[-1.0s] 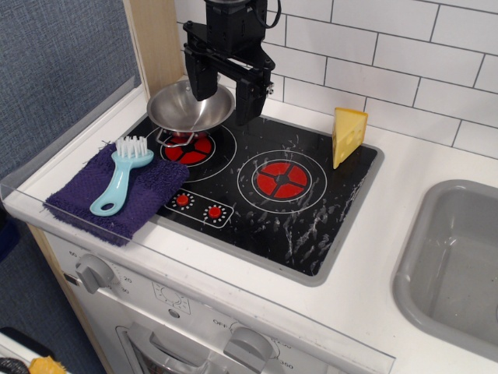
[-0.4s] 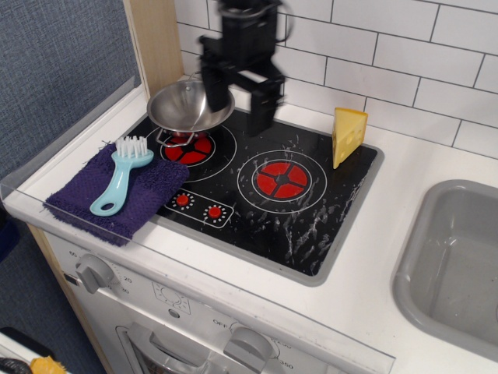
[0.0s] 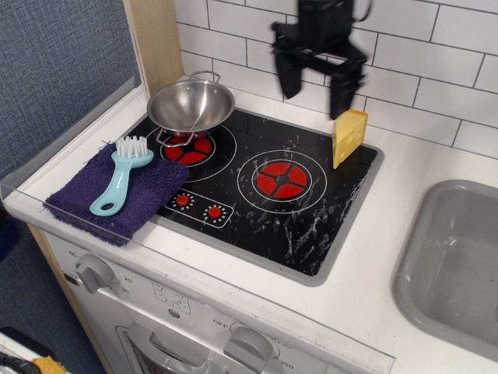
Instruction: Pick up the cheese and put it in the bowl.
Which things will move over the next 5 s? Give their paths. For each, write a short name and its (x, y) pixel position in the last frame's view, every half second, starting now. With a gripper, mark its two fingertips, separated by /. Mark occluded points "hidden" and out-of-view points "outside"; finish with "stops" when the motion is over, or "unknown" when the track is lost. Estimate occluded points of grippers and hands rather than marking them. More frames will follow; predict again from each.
yellow cheese wedge: (348, 135) (348, 135) (348, 135) (348, 135) (342, 133) (323, 96) (255, 71) (204, 68) (198, 93) (202, 107) (199, 107)
black robot gripper: (291, 97)/(337, 118) (299, 109)/(345, 131) (307, 122)/(353, 145) (307, 136)/(344, 155) (314, 143)/(333, 153) (292, 107)/(312, 116) (225, 83)/(244, 92) (176, 76)/(195, 86) (170, 100)/(188, 111) (174, 114)/(196, 125) (171, 107)/(204, 123)

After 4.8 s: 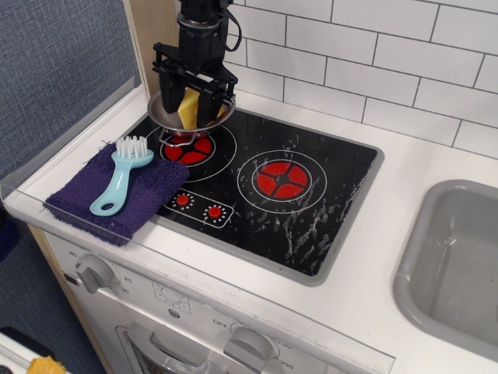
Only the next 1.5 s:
black robot gripper: (171, 111)/(203, 127) (171, 100)/(206, 117) (171, 89)/(209, 107) (170, 77)/(212, 96)

